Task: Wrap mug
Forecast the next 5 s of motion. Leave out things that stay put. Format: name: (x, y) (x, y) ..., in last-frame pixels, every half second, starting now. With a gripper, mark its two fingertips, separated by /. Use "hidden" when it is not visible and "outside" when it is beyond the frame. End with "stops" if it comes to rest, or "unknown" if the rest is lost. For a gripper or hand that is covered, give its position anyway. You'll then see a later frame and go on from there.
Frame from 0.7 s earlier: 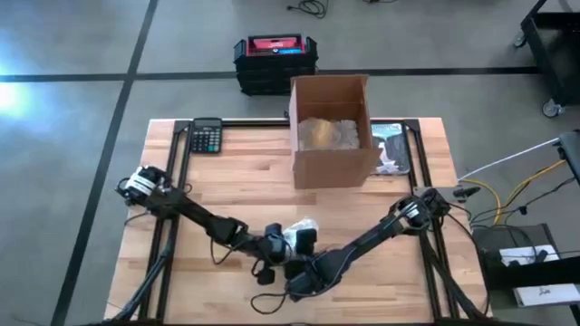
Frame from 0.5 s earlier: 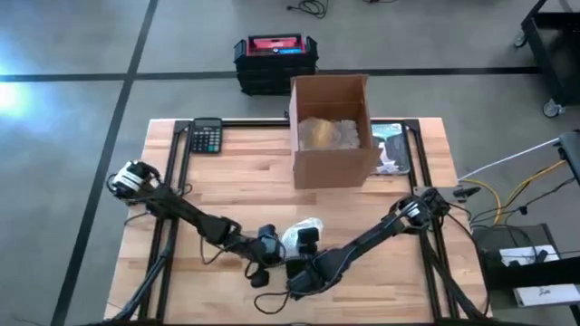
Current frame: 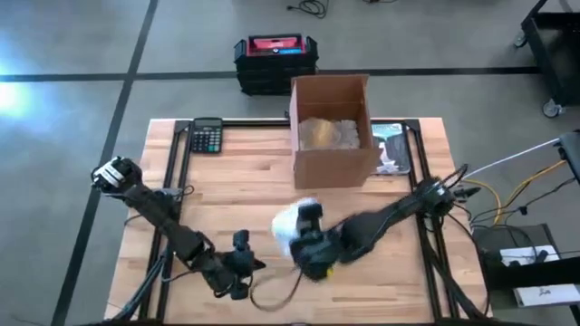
bubble-wrapped mug: (295, 226) (310, 155) (316, 129) (314, 146) (315, 153) (317, 154) (324, 161) (326, 165) (319, 163) (316, 160) (305, 155)
open cardboard box: (332, 133) (332, 133) (332, 133) (332, 133) (332, 134) (332, 135) (331, 141) (329, 145) (325, 143) (324, 140) (319, 136)
left gripper: (265, 267)/(266, 264) (265, 252)/(267, 249) (267, 238)/(269, 235) (264, 228)/(265, 225) (256, 216)/(256, 213) (244, 201)/(244, 199) (240, 196)/(240, 193) stops
right gripper: (290, 240)/(292, 233) (307, 160)/(305, 153) (315, 126)/(310, 119) (323, 129)/(316, 114) (333, 139)/(327, 120) (340, 173)/(339, 157) (350, 179)/(349, 165) (349, 190)/(347, 181) (335, 208)/(334, 205) (317, 207)/(317, 205) (295, 202)/(295, 200)

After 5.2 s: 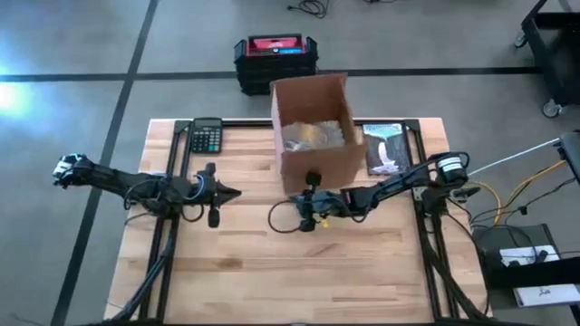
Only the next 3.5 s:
left gripper: (241, 194)/(241, 191) (241, 193)/(241, 190) (242, 192)/(242, 189) (240, 191)/(240, 188) (238, 196)/(238, 193) (228, 197)/(228, 194) (230, 201)/(230, 198) (233, 205)/(233, 202)
right gripper: (288, 200)/(288, 197) (312, 203)/(312, 200) (335, 206)/(335, 203) (354, 204)/(354, 201) (360, 200)/(360, 197) stops

